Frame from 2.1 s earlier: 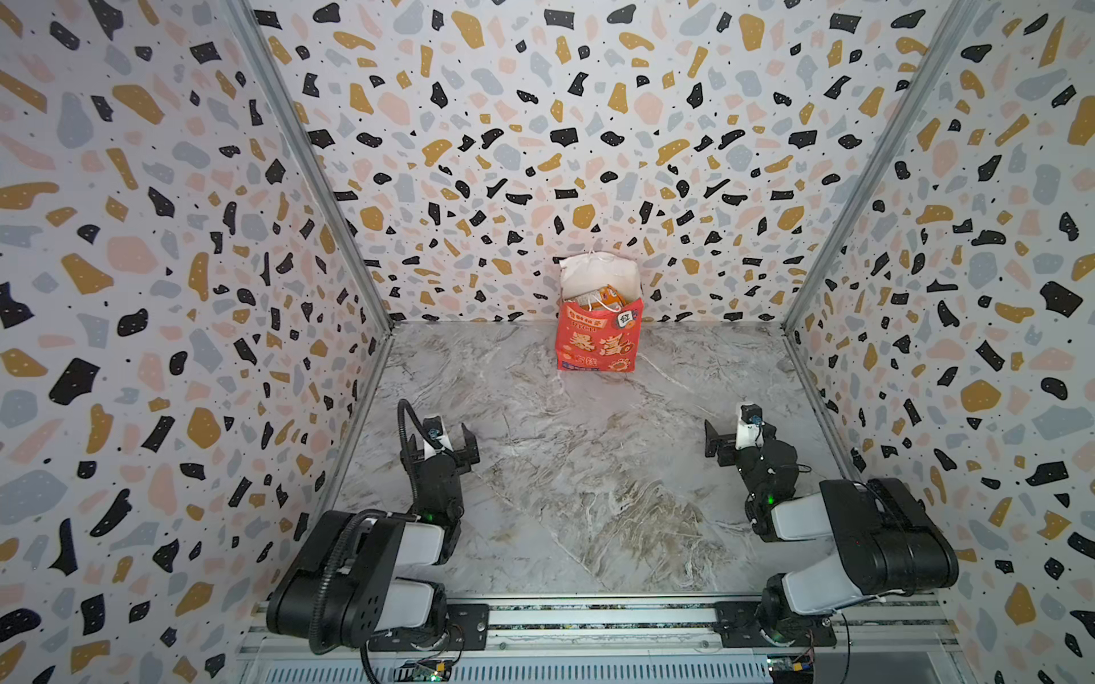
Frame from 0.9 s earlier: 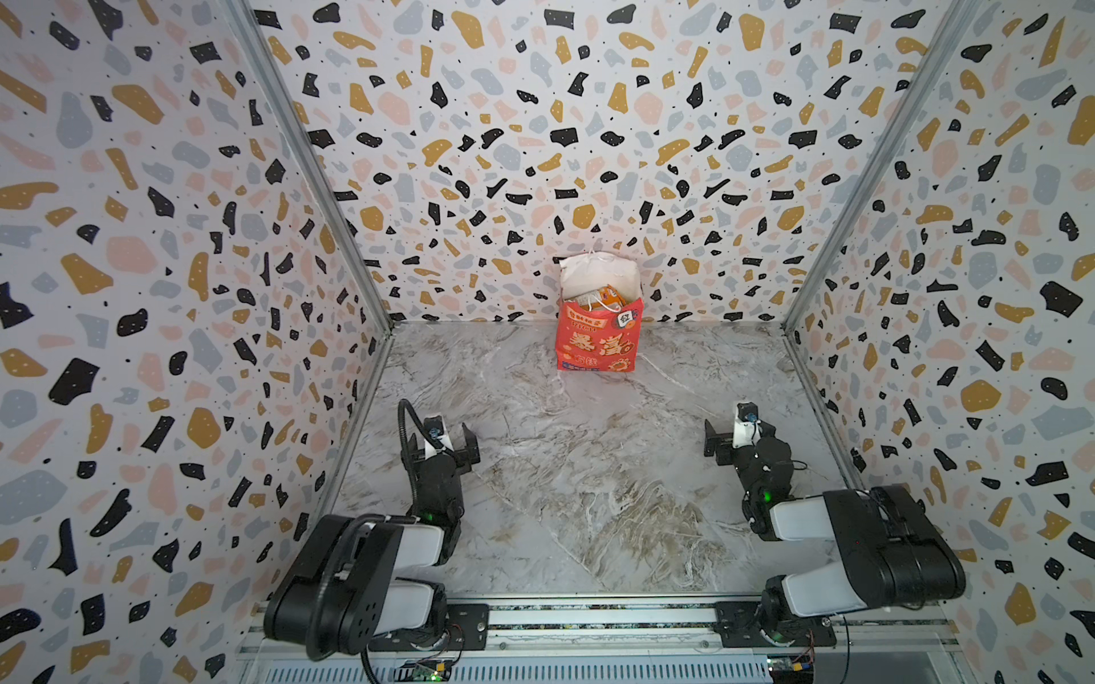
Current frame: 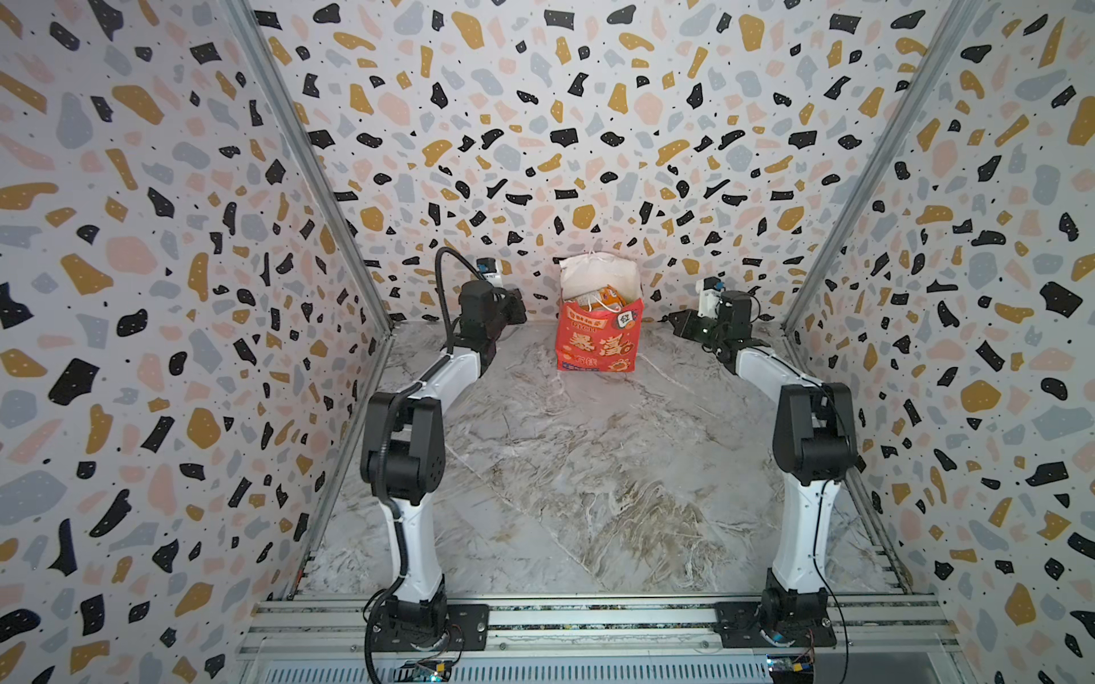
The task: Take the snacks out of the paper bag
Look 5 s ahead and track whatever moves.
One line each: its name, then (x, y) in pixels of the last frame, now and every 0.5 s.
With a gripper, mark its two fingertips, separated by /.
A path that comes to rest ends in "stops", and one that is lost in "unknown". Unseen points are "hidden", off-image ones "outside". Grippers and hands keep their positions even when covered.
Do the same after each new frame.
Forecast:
red paper bag: (599, 315) (599, 315) (599, 315) (597, 322) (595, 332) (596, 336) (597, 340) (601, 343) (610, 346) stops
orange snack packet: (604, 308) (604, 308) (604, 308) (602, 315) (599, 326) (598, 329) (597, 333) (602, 336) (611, 339) stops
robot's left gripper: (522, 292)/(522, 292) (543, 298)/(543, 298) (560, 312)/(561, 312) (562, 323)/(562, 322) (564, 336)/(564, 336) (539, 307)/(540, 307) (559, 309)/(559, 309) (571, 339)/(571, 339) (574, 358)/(575, 358) (555, 302)/(555, 302) (581, 333)/(581, 333)
robot's right gripper: (668, 315)/(668, 315) (647, 308)/(647, 309) (624, 318)/(625, 318) (621, 324)/(621, 324) (627, 335)/(627, 335) (650, 315)/(650, 315) (645, 328)/(645, 328) (650, 339)/(650, 339) (661, 333)/(662, 333) (641, 335)/(641, 335) (628, 341)/(628, 341)

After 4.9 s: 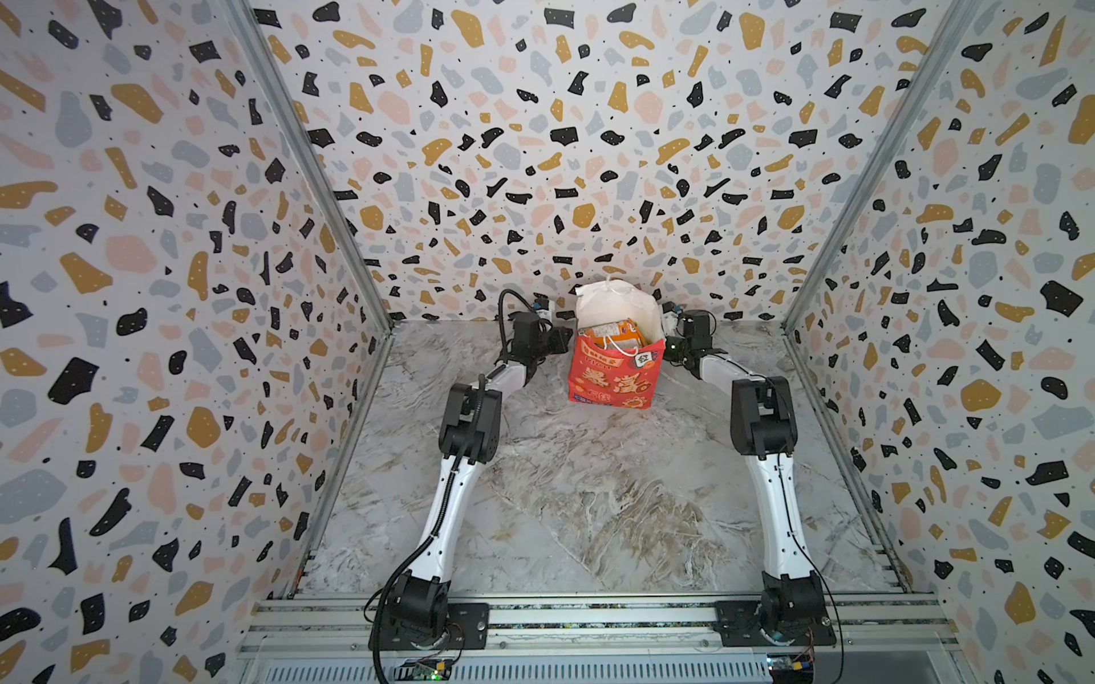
red paper bag: (616, 347) (611, 355) (611, 365) (620, 382) (616, 391) stops
orange snack packet: (616, 340) (612, 350) (611, 362) (617, 379) (613, 386) stops
robot's left gripper: (576, 333)/(577, 333) (582, 344)/(582, 344) (574, 361)/(574, 361) (575, 402)/(575, 402) (514, 347)/(518, 347) (521, 310)/(536, 316) (527, 338)/(548, 347) (527, 342)/(548, 353) stops
robot's right gripper: (630, 341)/(630, 341) (624, 343)/(625, 344) (626, 361)/(627, 362) (627, 367)/(627, 368) (627, 377)/(628, 378) (651, 335)/(664, 337) (645, 309)/(665, 301) (628, 338)/(648, 324) (641, 327)/(661, 311) (629, 351)/(647, 332) (617, 337)/(630, 322)

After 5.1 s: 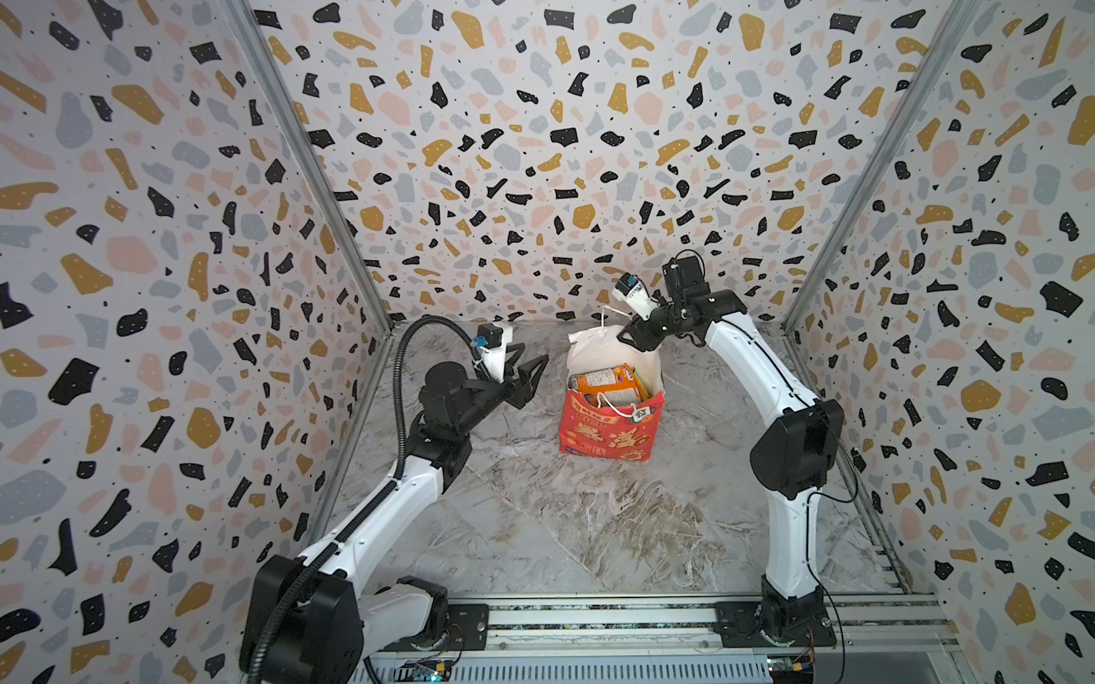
red paper bag: (613, 395) (613, 395) (613, 394) (620, 377) (623, 373) (605, 404) (589, 427) (600, 429) stops
orange snack packet: (609, 390) (609, 390) (609, 390) (617, 376) (621, 373) (607, 404) (596, 424) stops
robot's left gripper: (526, 347)/(547, 358) (526, 347)/(547, 358) (526, 347)/(547, 358) (524, 347)/(546, 357) (519, 336)/(540, 345) (535, 375)/(554, 385) (553, 410)/(571, 423) (583, 435)/(600, 449) (611, 434)/(631, 446) (614, 421)/(636, 431) (606, 418)/(628, 426)
robot's right gripper: (618, 338)/(631, 324) (624, 341)/(631, 332) (629, 341)/(631, 340) (630, 325)/(631, 324) (632, 314)/(633, 314) (626, 367)/(627, 366) (612, 389)/(614, 388) stops

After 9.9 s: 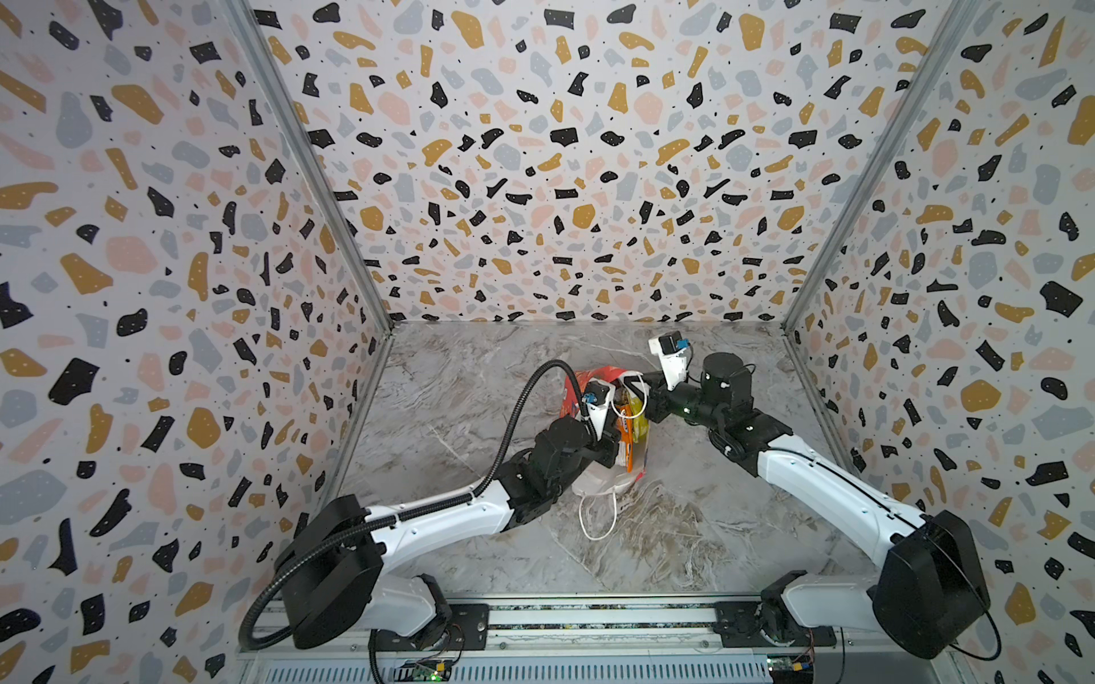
robot's left gripper: (618, 411)/(618, 411) (615, 414)/(615, 415) (617, 424)/(635, 436) (616, 408)/(639, 421) (622, 412)/(626, 414) (621, 404)/(622, 405) (614, 412)/(614, 412) (621, 410)/(640, 424) (623, 406)/(647, 419) (630, 409)/(631, 409) (633, 400)/(634, 400)

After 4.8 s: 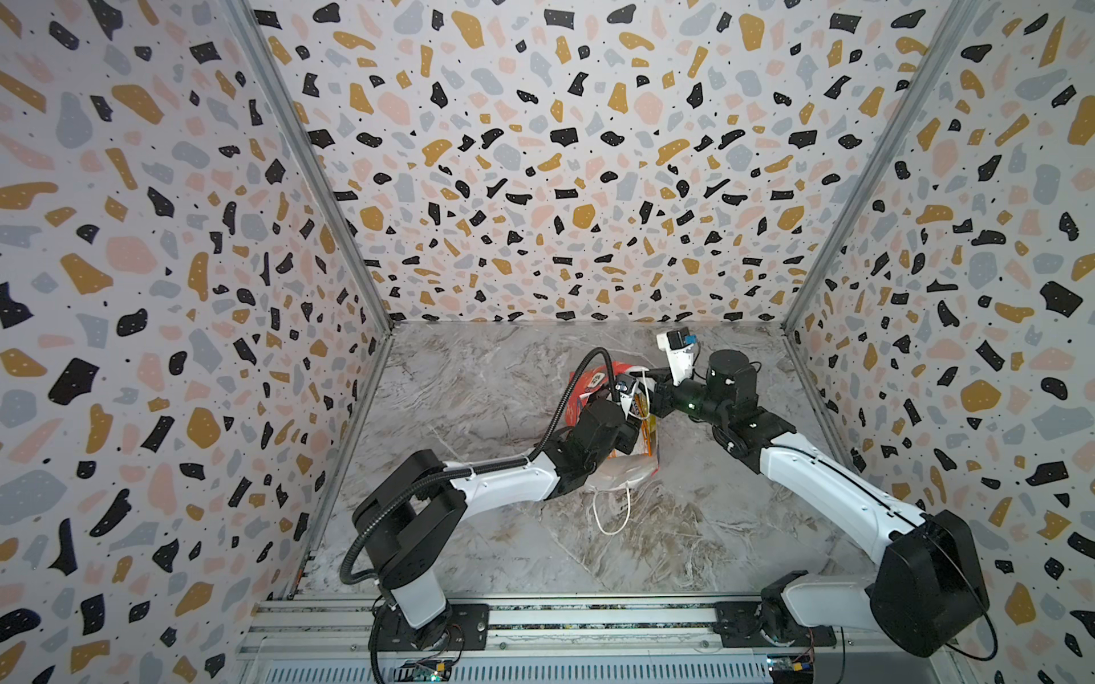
robot's left gripper: (630, 407)/(631, 407) (628, 402)/(650, 422) (622, 399)/(646, 431) (620, 396)/(646, 429) (616, 399)/(639, 430) (619, 422)/(631, 451) (628, 398)/(639, 429) (634, 403)/(641, 427) (636, 418)/(636, 418) (628, 416)/(628, 417) (621, 386)/(632, 417)

